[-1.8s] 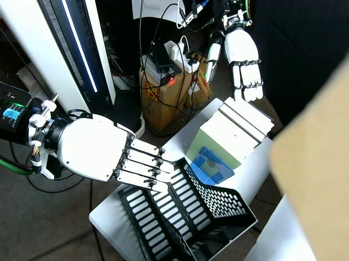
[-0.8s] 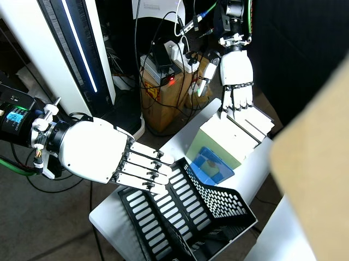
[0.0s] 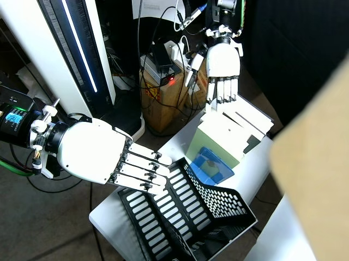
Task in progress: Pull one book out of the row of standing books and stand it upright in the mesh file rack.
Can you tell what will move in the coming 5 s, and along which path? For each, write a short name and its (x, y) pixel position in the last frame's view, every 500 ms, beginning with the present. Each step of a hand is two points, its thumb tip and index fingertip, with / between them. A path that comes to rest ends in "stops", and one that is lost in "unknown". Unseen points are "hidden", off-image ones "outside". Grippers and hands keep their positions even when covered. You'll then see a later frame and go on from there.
beige hardcover book: (222, 130) (215, 126) (211, 123) (208, 122) stops
left robot hand: (140, 150)/(171, 162) (140, 150)/(172, 161) (140, 150)/(172, 161) (140, 148)/(172, 158) (145, 123)/(182, 126) (170, 104)/(195, 95) (183, 100)/(205, 86) (189, 99)/(213, 81) (185, 103)/(213, 86) (183, 108)/(211, 93) (182, 109)/(208, 96)
right robot hand: (187, 86)/(207, 111) (176, 77)/(194, 104) (168, 72)/(186, 98) (164, 66)/(179, 92) (185, 64)/(204, 85) (214, 65)/(241, 78) (226, 65)/(254, 77) (234, 64)/(258, 76) (240, 59)/(261, 71) (243, 56)/(264, 69) (243, 56)/(264, 69)

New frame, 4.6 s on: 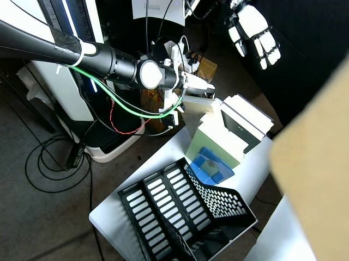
beige hardcover book: (207, 122) (207, 122) (206, 123) (206, 123) (207, 117) (206, 107) (202, 94) (209, 85) (217, 83) (205, 117) (194, 151)
left robot hand: (183, 109)/(210, 95) (182, 109)/(208, 97) (182, 110)/(205, 99) (181, 110)/(203, 102) (181, 102)/(202, 94) (178, 89)/(201, 79) (183, 78)/(209, 67) (188, 74)/(220, 60) (200, 76)/(230, 61) (187, 104)/(220, 92) (179, 134)/(212, 128)
right robot hand: (244, 56)/(264, 69) (242, 56)/(264, 69) (241, 57)/(264, 69) (240, 57)/(264, 69) (241, 57)/(265, 67) (241, 57)/(267, 66) (243, 57)/(268, 66) (241, 60)/(268, 70) (240, 63)/(268, 73) (239, 65)/(268, 75) (238, 66)/(266, 77)

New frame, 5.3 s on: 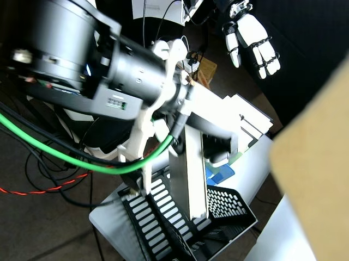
beige hardcover book: (188, 169) (198, 195) (209, 198) (210, 206) (208, 212) (206, 218) (195, 212) (183, 196) (180, 191) stops
left robot hand: (177, 152)/(209, 154) (194, 177)/(222, 180) (204, 179)/(231, 177) (207, 187)/(232, 186) (207, 194)/(232, 195) (203, 201)/(233, 202) (192, 203)/(242, 205) (185, 198)/(252, 199) (189, 180)/(262, 173) (181, 157)/(233, 144) (166, 139)/(195, 121)
right robot hand: (237, 67)/(263, 78) (237, 69)/(262, 80) (234, 70)/(259, 82) (234, 71)/(258, 83) (232, 73)/(256, 84) (232, 73)/(255, 85) (232, 73)/(256, 86) (232, 73)/(256, 86) (232, 73)/(255, 85) stops

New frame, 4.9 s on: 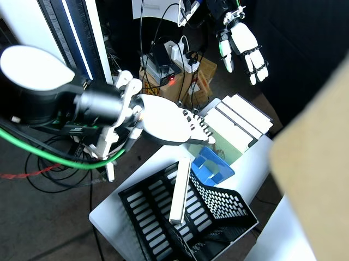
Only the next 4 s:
beige hardcover book: (180, 191) (180, 191) (180, 191) (180, 191) (203, 198) stops
left robot hand: (171, 139)/(202, 120) (147, 140)/(166, 127) (137, 160)/(155, 148) (147, 185)/(163, 175) (170, 194)/(190, 188) (177, 179)/(199, 171) (176, 155)/(205, 145) (172, 130)/(208, 127) (151, 116)/(194, 123)
right robot hand: (231, 72)/(254, 84) (230, 72)/(254, 84) (230, 72)/(252, 84) (230, 72)/(253, 84) (230, 72)/(253, 84) (230, 71)/(253, 83) (231, 69)/(255, 80) (231, 64)/(261, 72) (227, 57)/(261, 64)

